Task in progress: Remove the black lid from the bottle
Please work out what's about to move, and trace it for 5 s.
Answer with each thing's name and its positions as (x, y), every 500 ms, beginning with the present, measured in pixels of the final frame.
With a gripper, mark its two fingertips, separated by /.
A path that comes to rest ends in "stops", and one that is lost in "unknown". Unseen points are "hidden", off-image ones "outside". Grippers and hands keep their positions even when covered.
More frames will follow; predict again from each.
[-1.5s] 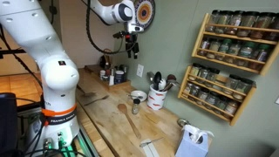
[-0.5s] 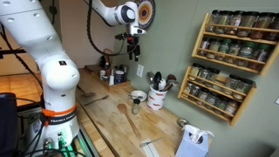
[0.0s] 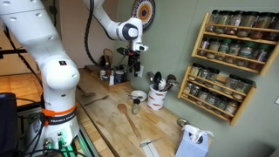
gripper: (136, 76)/(131, 73) (136, 89)/(131, 84) (136, 96)/(131, 90) (136, 99)/(131, 93) (138, 100)/(133, 95) (140, 103)/(135, 97) (140, 105)/(136, 100) (139, 104)/(136, 100) (140, 100)/(136, 97) (139, 101)/(136, 98) (138, 104)/(135, 101)

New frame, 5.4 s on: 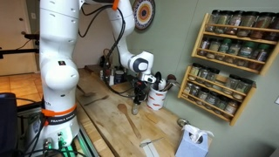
black bottle lid: (137, 102) (138, 100) (132, 93) (125, 84) (119, 76) (118, 76) (115, 84) (116, 88) (117, 90) (118, 92) (118, 92)
gripper: (139, 104)/(136, 100) (140, 103)/(137, 100) (142, 99)/(138, 96) (130, 87)/(126, 85) (121, 79)/(116, 77) (120, 78)/(114, 76) (118, 86)/(113, 84) (119, 91)/(114, 89) (121, 91)/(117, 89) (121, 93)/(116, 91) (122, 92)/(115, 88)

